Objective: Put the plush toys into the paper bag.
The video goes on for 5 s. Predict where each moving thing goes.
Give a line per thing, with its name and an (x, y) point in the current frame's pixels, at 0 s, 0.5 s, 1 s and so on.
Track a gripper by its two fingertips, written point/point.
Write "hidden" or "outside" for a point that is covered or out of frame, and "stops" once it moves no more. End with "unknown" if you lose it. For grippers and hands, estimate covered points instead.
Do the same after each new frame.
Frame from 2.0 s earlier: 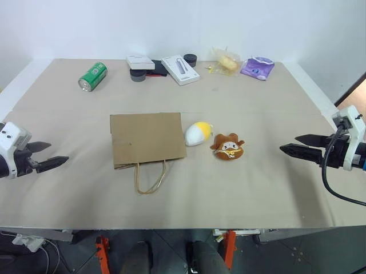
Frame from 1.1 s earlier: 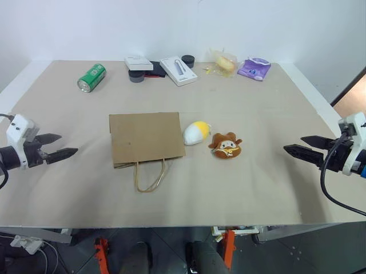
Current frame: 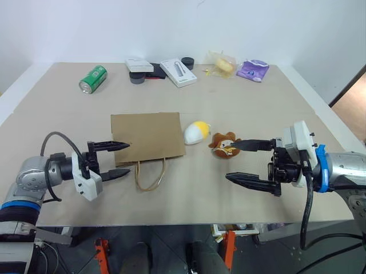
brown paper bag: (148, 140) (148, 140) (148, 140) (150, 139) (150, 138) (150, 135) (149, 130) (148, 130) stops
brown plush toy: (225, 146) (225, 146) (225, 146) (223, 145) (222, 144) (222, 144) (222, 144) (222, 144) (221, 144) (218, 144) (187, 123)
left gripper: (130, 145)/(130, 170) (138, 150)/(138, 174) (146, 166)/(146, 170) (156, 154)/(156, 157) (164, 143)/(164, 146) (142, 106)/(144, 109) (133, 88)/(136, 91) (139, 111)/(141, 114) (141, 107)/(143, 109) (141, 104)/(143, 107) (139, 103)/(142, 105)
right gripper: (230, 144)/(225, 176) (230, 144)/(225, 174) (231, 142)/(224, 172) (200, 146)/(196, 159) (162, 146)/(161, 149) (162, 147)/(161, 150) (168, 145)/(166, 150) (192, 128)/(181, 147) (224, 140)/(220, 145) (222, 142)/(220, 145) (194, 121)/(192, 124)

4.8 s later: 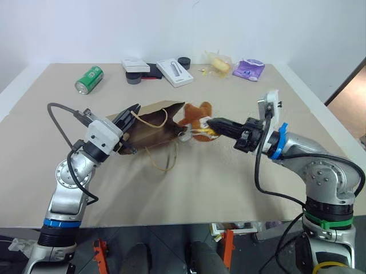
brown plush toy: (200, 122) (168, 125) (156, 129) (154, 130) (152, 129) (151, 128) (149, 129) (147, 129) (145, 130) (145, 129) (146, 127)
white and yellow plush toy: (194, 134) (194, 134) (194, 134) (192, 133) (189, 130) (186, 125) (166, 134) (152, 138) (138, 142) (137, 141) (137, 138)
left gripper: (138, 104)/(141, 106) (141, 102)/(143, 104) (141, 102)/(144, 104) (140, 101)/(143, 103) (140, 100)/(142, 102) (140, 99)/(142, 101) stops
right gripper: (208, 120)/(206, 123) (172, 123)/(171, 126) (158, 122)/(153, 128) (179, 119)/(174, 124) (190, 116)/(185, 119) (183, 114)/(179, 118) (169, 122)/(164, 129) (173, 119)/(163, 132) (177, 116)/(163, 135) (177, 139)/(174, 163) (164, 144)/(165, 154)

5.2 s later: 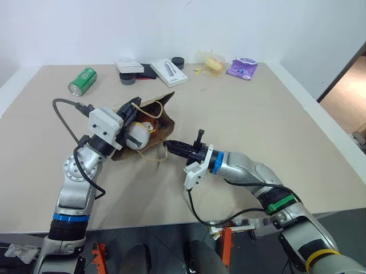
brown paper bag: (141, 127) (146, 129) (150, 131) (154, 135) (156, 136) (153, 136) (153, 136) (151, 135) (154, 135) (161, 148) (170, 163)
brown plush toy: (146, 126) (151, 130) (155, 133) (160, 138) (161, 139) (161, 139) (161, 139) (159, 138) (160, 138) (168, 151) (179, 166)
white and yellow plush toy: (137, 136) (140, 141) (143, 146) (146, 152) (146, 153) (146, 153) (146, 153) (146, 152) (146, 152) (152, 162) (158, 174)
left gripper: (139, 97)/(141, 99) (136, 95)/(139, 97) (133, 93)/(137, 95) (132, 99)/(136, 101) (131, 105)/(148, 112) (109, 125)/(125, 136) (114, 143)/(128, 160) (127, 140)/(144, 155) (141, 139)/(152, 148) (148, 151)/(153, 154) (153, 163)/(157, 166)
right gripper: (163, 142)/(164, 145) (170, 127)/(170, 130) (176, 112)/(176, 116) (182, 102)/(181, 106) (188, 96)/(176, 122) (179, 143)/(175, 150) (152, 145)/(150, 148) (148, 140)/(146, 143) (142, 136)/(140, 139) (182, 130)/(183, 140) (230, 123)/(235, 142)

